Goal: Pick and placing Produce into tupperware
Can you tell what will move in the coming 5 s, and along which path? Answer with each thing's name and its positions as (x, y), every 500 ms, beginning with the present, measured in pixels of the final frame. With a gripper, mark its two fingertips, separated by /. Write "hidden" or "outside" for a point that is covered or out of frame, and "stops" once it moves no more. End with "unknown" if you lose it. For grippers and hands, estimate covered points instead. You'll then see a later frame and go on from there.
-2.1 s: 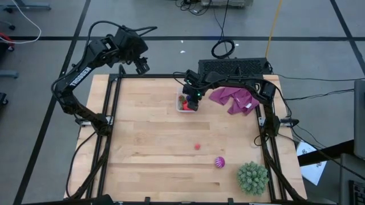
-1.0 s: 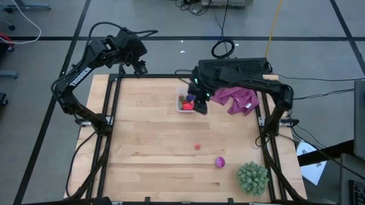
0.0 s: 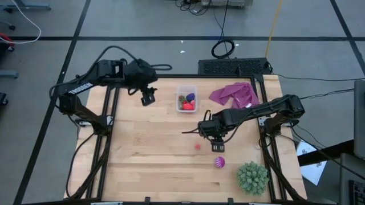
robot's left gripper: (154, 80)/(157, 89) (153, 84)/(156, 93) (151, 79)/(155, 88) (146, 71)/(151, 80) (145, 69)/(149, 78) (145, 69)/(149, 78) (145, 70)/(150, 79) (145, 70)/(150, 79) (144, 67)/(148, 76) (142, 63)/(147, 72) (143, 63)/(147, 72)
robot's right gripper: (214, 142)/(214, 134) (202, 144)/(202, 136) (200, 146)/(199, 138) (197, 148)/(197, 141) (197, 149)/(196, 141) (197, 149)/(197, 142) (197, 148)/(197, 142) (190, 139)/(189, 134) (179, 110)/(179, 105) (179, 98)/(180, 94) (182, 103)/(182, 99)

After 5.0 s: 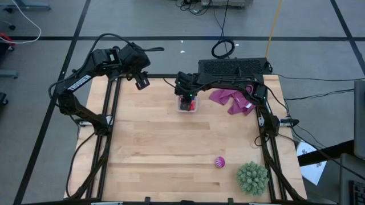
robot's left gripper: (143, 63)/(147, 72) (143, 64)/(147, 73) (143, 64)/(147, 73) (143, 64)/(147, 73) (143, 64)/(147, 73) (147, 71)/(151, 80) (171, 108)/(172, 118) (189, 135)/(188, 145) (180, 128)/(179, 137) (178, 118)/(178, 128) (178, 116)/(178, 126)
robot's right gripper: (182, 103)/(182, 99) (183, 99)/(184, 96) (184, 100)/(185, 96) (183, 101)/(184, 96) (185, 98)/(186, 92) (209, 113)/(212, 107) (226, 126)/(229, 119) (227, 112)/(231, 105) (220, 134)/(222, 126) (225, 163)/(227, 156) (221, 159)/(223, 153)

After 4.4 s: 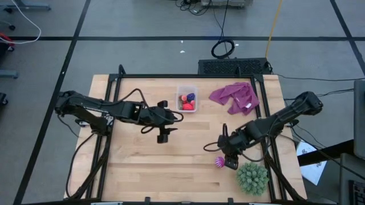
robot's right gripper: (226, 162)/(228, 155) (221, 159)/(223, 153) (222, 160)/(224, 154) (223, 161)/(225, 156) (223, 162)/(226, 156) (221, 164)/(226, 156) stops

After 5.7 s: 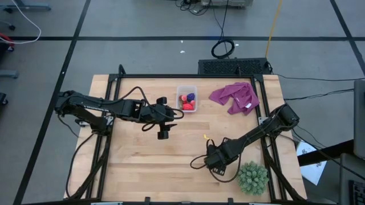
purple striped onion: hidden hidden hidden hidden hidden hidden hidden (203, 135) (188, 106) (183, 89) (182, 88)
robot's left gripper: (177, 115)/(177, 124) (177, 115)/(177, 124) (177, 115)/(177, 124) (177, 115)/(177, 124) (177, 115)/(177, 124) (177, 115)/(177, 124) (169, 101)/(170, 111) (153, 87)/(156, 96) (148, 77)/(152, 86) (145, 72)/(150, 81) (146, 72)/(150, 81)
robot's right gripper: (220, 163)/(224, 152) (218, 164)/(221, 153) (217, 164)/(221, 153) (218, 166)/(222, 154) (220, 164)/(223, 155) (218, 162)/(220, 153) (214, 155)/(216, 146) (201, 143)/(202, 134) (185, 107)/(188, 98) (175, 91)/(178, 85) (183, 93)/(187, 87)

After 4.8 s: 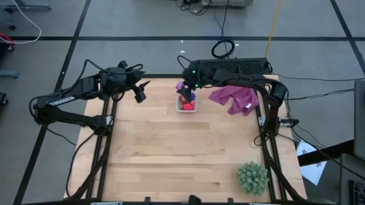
purple striped onion: (181, 87) (184, 91) (182, 91) (182, 92) (187, 94) (185, 94) (186, 94) (186, 95) (186, 97) stops
robot's left gripper: (145, 72)/(150, 81) (146, 72)/(150, 81) (146, 72)/(150, 81) (146, 72)/(150, 81) (146, 73)/(150, 81) (145, 73)/(150, 82) (145, 73)/(150, 82) (145, 73)/(150, 82) (145, 73)/(150, 82) (145, 73)/(150, 82) (143, 82)/(147, 91)
robot's right gripper: (176, 91)/(180, 85) (182, 94)/(186, 89) (178, 96)/(182, 90) (179, 97)/(183, 91) (185, 100)/(189, 94) (182, 98)/(185, 92) (182, 101)/(185, 94) (183, 100)/(187, 94) (183, 101)/(187, 95) (183, 99)/(187, 92) (201, 103)/(207, 96)

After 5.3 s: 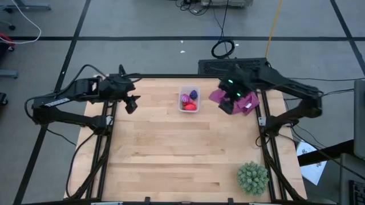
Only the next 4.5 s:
robot's left gripper: (136, 89)/(141, 96) (135, 101)/(136, 110) (147, 115)/(147, 124) (135, 106)/(135, 115) (140, 113)/(140, 121) (140, 111)/(140, 119) (144, 115)/(143, 123) stops
robot's right gripper: (218, 106)/(223, 98) (226, 125)/(225, 115) (223, 135)/(220, 125) (237, 131)/(231, 120) (239, 132)/(233, 121) (238, 133)/(233, 122) (239, 132)/(234, 121) (234, 133)/(230, 122) (232, 127)/(230, 116) (233, 128)/(230, 116)

